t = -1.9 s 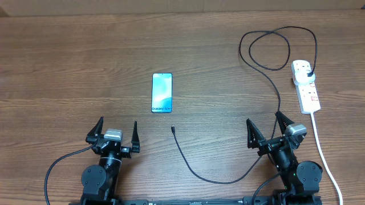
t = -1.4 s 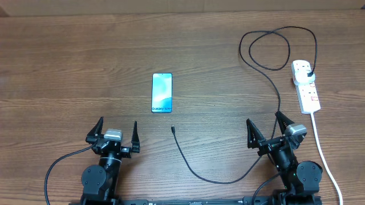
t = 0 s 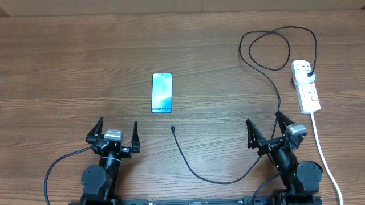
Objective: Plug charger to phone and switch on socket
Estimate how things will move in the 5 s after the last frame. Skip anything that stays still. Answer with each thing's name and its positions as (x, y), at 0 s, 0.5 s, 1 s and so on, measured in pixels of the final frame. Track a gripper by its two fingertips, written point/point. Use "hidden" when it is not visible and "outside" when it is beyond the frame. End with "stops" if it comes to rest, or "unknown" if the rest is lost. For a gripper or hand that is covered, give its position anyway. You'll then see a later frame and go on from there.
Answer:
robot's left gripper: (104, 118)/(135, 123) (104, 118)/(135, 123) (104, 118)/(135, 123) (104, 118)/(135, 123) (104, 118)/(135, 123) (104, 118)/(135, 123) (102, 116)/(134, 120) (92, 107)/(130, 115) (101, 68)/(137, 72) (132, 67)/(160, 67) (159, 87)/(159, 87)

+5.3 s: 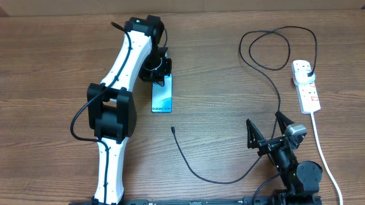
blue-screen smartphone: (162, 93) (162, 93) (162, 93) (162, 93) (162, 93) (162, 93) (162, 93) (161, 93) (161, 93) (167, 93) (178, 93)
robot's left gripper: (164, 85)/(164, 85) (164, 90)/(166, 90) (158, 95)/(169, 95) (150, 92)/(175, 92) (150, 93)/(174, 94) (150, 93)/(174, 93) (150, 94)/(174, 92) (150, 94)/(174, 93) (154, 96)/(170, 95) (158, 95)/(174, 94) (174, 95)/(189, 94)
robot's right gripper: (249, 121)/(276, 113) (249, 121)/(276, 113) (249, 121)/(276, 113) (249, 121)/(276, 113) (249, 121)/(276, 113) (249, 121)/(276, 113) (249, 121)/(276, 113) (249, 121)/(276, 113) (249, 121)/(276, 113) (243, 125)/(268, 113) (245, 106)/(269, 102)

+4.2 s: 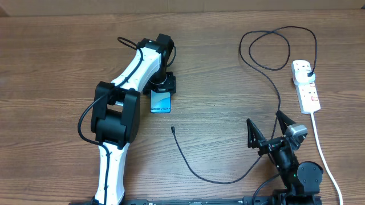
blue-screen smartphone: (161, 93) (171, 93) (182, 93) (185, 95) (185, 97) (185, 97) (185, 97) (184, 85) (183, 79) (183, 76) (182, 75)
robot's left gripper: (154, 96)/(171, 94) (167, 94)/(182, 94) (176, 96)/(191, 94) (179, 98)/(194, 95) (179, 100)/(194, 97) (179, 100)/(194, 97) (178, 101)/(198, 96) (188, 89)/(195, 82) (192, 83)/(194, 78) (190, 78)/(190, 72) (183, 74)/(184, 70)
robot's right gripper: (249, 120)/(277, 112) (242, 125)/(265, 114) (232, 93)/(252, 93) (191, 107)/(201, 110) (178, 108)/(190, 110) (182, 106)/(188, 107) (186, 107)/(186, 107) (185, 94)/(185, 94) (186, 91)/(186, 91) (187, 88)/(187, 88) (187, 86)/(187, 86)

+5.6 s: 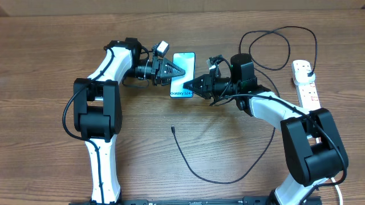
blue-screen smartphone: (182, 75) (182, 75) (182, 76) (182, 77) (179, 82) (176, 87) (173, 93) (162, 88) (160, 91) (160, 93) (163, 94)
robot's left gripper: (184, 75)/(185, 71) (184, 75)/(184, 72) (185, 76)/(185, 73) (186, 76)/(186, 74) (187, 75)/(187, 75) (180, 94)/(180, 94) (175, 93)/(175, 93) (165, 89)/(165, 88) (163, 93)/(163, 93) (162, 93)/(163, 93) (168, 96)/(168, 96)
robot's right gripper: (186, 87)/(186, 87) (185, 87)/(185, 87) (185, 88)/(185, 88) (183, 89)/(183, 90) (182, 89)/(184, 90) (182, 98)/(196, 109) (199, 113)/(217, 121) (181, 132)/(201, 127) (178, 143)/(203, 133) (173, 142)/(198, 132) (176, 145)/(200, 135)

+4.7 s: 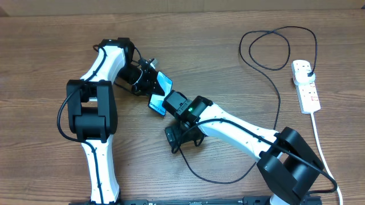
blue-screen smartphone: (161, 93) (165, 94) (169, 95) (171, 97) (174, 99) (166, 95) (155, 90) (151, 87) (154, 88) (156, 89) (157, 89)
black charger cable: (274, 87) (274, 87) (274, 87) (274, 87) (274, 87) (274, 87) (274, 87) (274, 87) (274, 87) (278, 86) (281, 85)
robot's left gripper: (164, 94)/(164, 94) (169, 97)/(170, 97) (172, 97)/(172, 97) (177, 100)/(177, 100) (177, 101)/(177, 101) (177, 101)/(177, 100) (165, 90)/(165, 90) (154, 88)/(154, 88) (158, 89)/(158, 88) (158, 89)/(158, 89) (160, 90)/(160, 90)
robot's right gripper: (174, 143)/(198, 134) (176, 145)/(200, 136) (184, 146)/(208, 135) (186, 144)/(210, 133) (187, 144)/(210, 132) (185, 142)/(205, 129) (171, 132)/(184, 127) (171, 129)/(180, 126) (176, 138)/(185, 134) (206, 125)/(217, 121) (204, 118)/(216, 116)

